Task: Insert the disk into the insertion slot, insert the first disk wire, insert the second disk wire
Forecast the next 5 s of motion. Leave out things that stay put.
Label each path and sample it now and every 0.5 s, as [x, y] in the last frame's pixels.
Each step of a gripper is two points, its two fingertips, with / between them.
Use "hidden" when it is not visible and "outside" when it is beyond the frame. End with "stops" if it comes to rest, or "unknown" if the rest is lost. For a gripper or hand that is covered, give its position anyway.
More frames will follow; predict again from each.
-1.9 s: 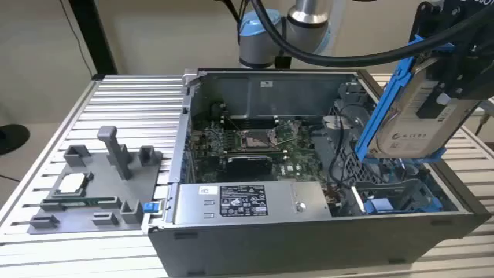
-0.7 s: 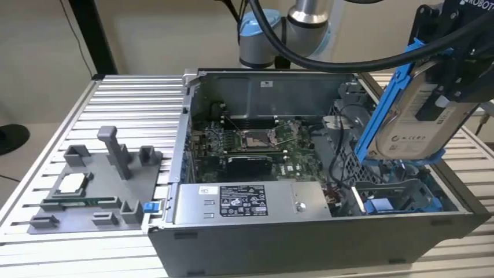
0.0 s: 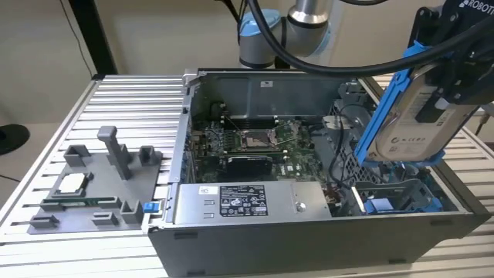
hard disk in blue caddy: [425, 110] [425, 111] [424, 112] [424, 113] [424, 114] [424, 115] [423, 117] [422, 119] [421, 121] stops
gripper: [415, 113]/[415, 113] [415, 115]/[415, 115] [415, 115]/[415, 115] [415, 116]/[415, 116] [415, 117]/[415, 117] [414, 118]/[414, 118] [413, 120]/[413, 120] [412, 122]/[412, 122] [411, 124]/[411, 124] stops

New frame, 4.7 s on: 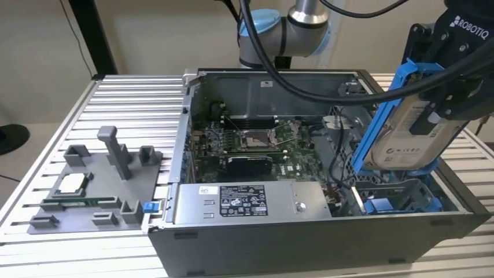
hard disk in blue caddy: [420, 122] [419, 124] [418, 125] [418, 127] [416, 128] [415, 130] [415, 131] [415, 134] [415, 136] [415, 138] [417, 140]
gripper: [410, 125]/[410, 125] [409, 127]/[409, 127] [408, 128]/[408, 128] [407, 129]/[407, 129] [407, 130]/[407, 130] [406, 131]/[406, 131] [405, 132]/[405, 132] [404, 133]/[404, 133] [403, 135]/[403, 135] [405, 138]/[405, 138] [411, 141]/[411, 141]

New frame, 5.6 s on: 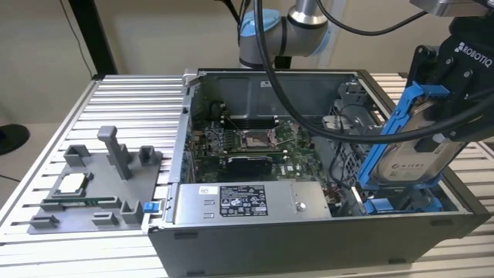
hard disk in blue caddy: [421, 142] [421, 143] [421, 144] [421, 146] [422, 149] [421, 152] [420, 155] [418, 157] [417, 158] [415, 160] [414, 161]
gripper: [415, 142]/[415, 142] [415, 142]/[415, 142] [414, 144]/[414, 144] [415, 146]/[415, 146] [417, 148]/[417, 148] [416, 152]/[416, 152] [414, 155]/[414, 155] [413, 155]/[413, 155] [412, 155]/[412, 155] [409, 158]/[409, 158] [409, 158]/[409, 158]

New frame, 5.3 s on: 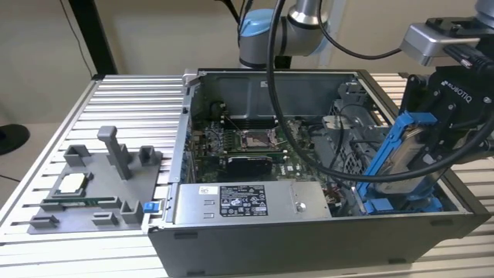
hard disk in blue caddy: [413, 162] [410, 166] [408, 169] [405, 173] [403, 176] [402, 178] stops
gripper: [407, 160]/[407, 160] [404, 164]/[404, 164] [401, 168]/[401, 168] [398, 172]/[398, 172] [396, 176]/[396, 176] [395, 176]/[395, 176] [395, 176]/[395, 176] [395, 177]/[395, 177] stops

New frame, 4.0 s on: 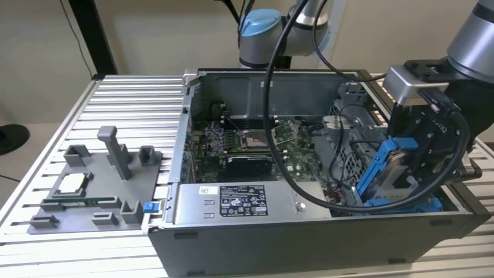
hard disk in blue caddy: [401, 179] [401, 180] [400, 181] [400, 181] [398, 185] [383, 207] stops
gripper: [394, 178]/[394, 178] [393, 179]/[393, 179] [392, 180]/[392, 180] [392, 180]/[392, 180] [392, 180]/[392, 180] [384, 153]/[413, 199] [388, 146]/[419, 193] [393, 137]/[427, 184] [397, 131]/[432, 179] stops

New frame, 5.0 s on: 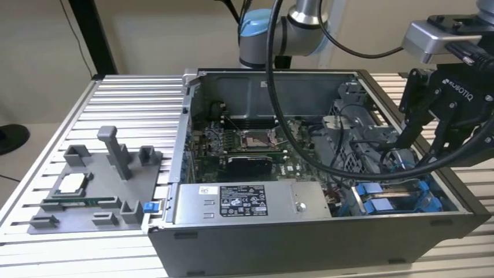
gripper: [397, 131]/[433, 178] [397, 130]/[433, 178] [394, 126]/[429, 172] [391, 121]/[423, 166] [387, 113]/[415, 159] [387, 113]/[414, 159] [387, 113]/[414, 158] [386, 113]/[413, 158] [386, 113]/[412, 159] [384, 113]/[410, 159] [383, 112]/[407, 158]

